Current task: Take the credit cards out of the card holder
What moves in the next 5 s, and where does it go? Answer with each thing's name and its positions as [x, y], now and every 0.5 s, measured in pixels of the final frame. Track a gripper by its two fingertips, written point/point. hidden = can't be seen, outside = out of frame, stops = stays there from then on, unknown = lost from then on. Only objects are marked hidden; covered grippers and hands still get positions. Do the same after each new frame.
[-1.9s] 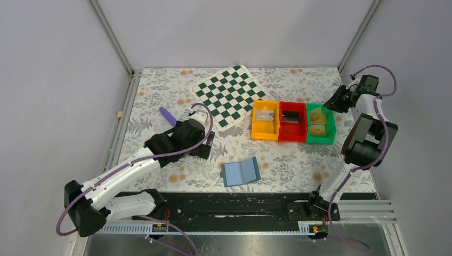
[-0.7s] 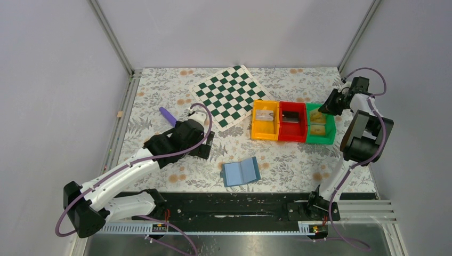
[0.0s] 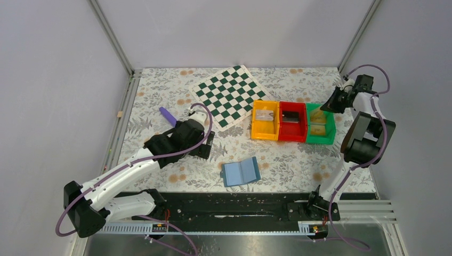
robot's left gripper: [187, 142]/[208, 148] [188, 142]/[208, 149] [188, 142]/[209, 149] [188, 142]/[209, 149] [188, 142]/[208, 149] [187, 140]/[207, 147] [186, 140]/[206, 147] [186, 140]/[207, 147] [186, 140]/[207, 147] [191, 143]/[211, 148] [209, 166]/[225, 167]
robot's right gripper: [322, 108]/[322, 108] [326, 106]/[326, 106] [326, 108]/[326, 108] [327, 106]/[330, 107] [327, 105]/[330, 107] [323, 121]/[323, 121] [320, 124]/[320, 124] [318, 122]/[318, 123] [318, 121]/[318, 122] [311, 110]/[313, 111] [249, 155]/[251, 155]

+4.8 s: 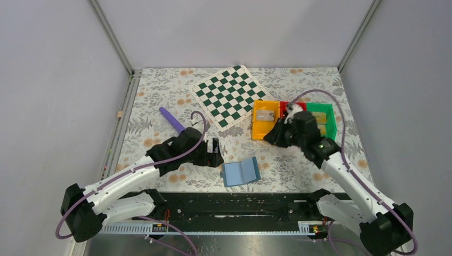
robot's left gripper: [206, 158]/[223, 160] [223, 172]/[235, 172] [227, 171]/[234, 171] [224, 171]/[231, 171] [224, 172]/[231, 172] [223, 173]/[229, 173] [225, 172]/[231, 172] [227, 171]/[234, 171] [228, 172]/[235, 172] [234, 170]/[240, 170] [237, 169]/[243, 169]
robot's right gripper: [264, 138]/[267, 138] [244, 169]/[246, 169] [252, 173]/[254, 173] [252, 172]/[254, 172] [244, 169]/[248, 169] [244, 173]/[247, 173] [244, 173]/[244, 173] [244, 173]/[244, 173] [242, 174]/[243, 174] [243, 177]/[245, 177] [248, 175]/[251, 175]

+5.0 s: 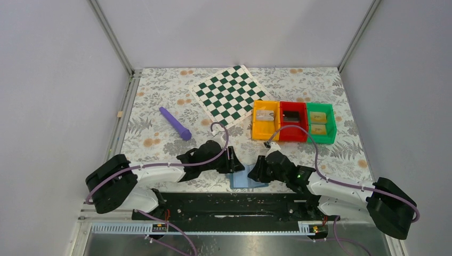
robot's left gripper: [238, 168]/[244, 168] [238, 169]/[244, 168] [232, 172]/[239, 172] [230, 173]/[237, 173] [231, 174]/[239, 174] [233, 174]/[241, 174] [238, 175]/[245, 175] [240, 174]/[247, 175] [246, 170]/[253, 171] [254, 171]/[260, 171] [246, 171]/[253, 172]
robot's right gripper: [248, 175]/[251, 175] [249, 178]/[253, 178] [246, 176]/[248, 176] [246, 176]/[248, 176] [245, 176]/[248, 176] [244, 176]/[247, 176] [243, 176]/[247, 176] [243, 177]/[250, 177] [255, 172]/[260, 172] [253, 170]/[256, 170] [248, 171]/[251, 170]

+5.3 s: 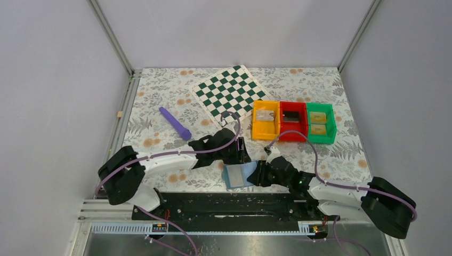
robot's left gripper: [242, 161]/[251, 160] [230, 170]/[239, 169] [228, 171]/[237, 170] [227, 173]/[236, 172] [233, 173]/[242, 172] [238, 172]/[247, 171] [246, 169]/[255, 168] [249, 169]/[258, 168] [249, 168]/[257, 167] [246, 165]/[254, 164] [227, 171]/[239, 170]

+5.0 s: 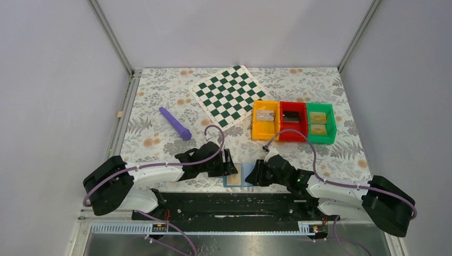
gold card with black stripe: [234, 175] [234, 174] [235, 174] [236, 174] [237, 174] [237, 174] [246, 174] [249, 175] stops
robot's left gripper: [226, 173]/[237, 171] [227, 172]/[238, 171] [229, 172]/[236, 171] [231, 171]/[238, 170] [237, 171]/[244, 170] [240, 170]/[247, 170] [234, 167]/[241, 166] [242, 167]/[248, 167] [239, 175]/[245, 174] [243, 174]/[248, 173] [245, 174]/[245, 174]
robot's right gripper: [245, 180]/[249, 179] [248, 180]/[251, 180] [248, 180]/[251, 180] [248, 180]/[252, 180] [248, 179]/[252, 179] [248, 176]/[253, 176] [254, 173]/[259, 173] [249, 176]/[252, 176] stops

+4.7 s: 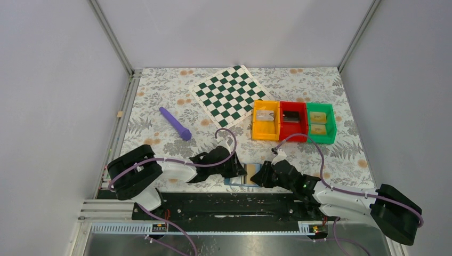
gold card with black stripe: [249, 175] [250, 175] [251, 175] [251, 175] [251, 175] [250, 175] [249, 175] [248, 174] [242, 173] [238, 168] [233, 162]
robot's left gripper: [243, 174]/[247, 173] [245, 175]/[245, 175] [243, 176]/[243, 176] [242, 175]/[244, 174] [243, 171]/[246, 170] [242, 174]/[246, 173] [245, 172]/[248, 172] [245, 172]/[245, 172] [239, 172]/[239, 172] [232, 165]/[232, 165] [229, 160]/[229, 160]
robot's right gripper: [251, 179]/[253, 179] [250, 178]/[253, 178] [250, 178]/[253, 178] [251, 179]/[253, 179] [253, 178]/[256, 178] [254, 178]/[256, 178] [253, 178]/[255, 178] [253, 177]/[255, 178] [254, 177]/[256, 178] [249, 174]/[254, 172] [246, 162]/[251, 153]

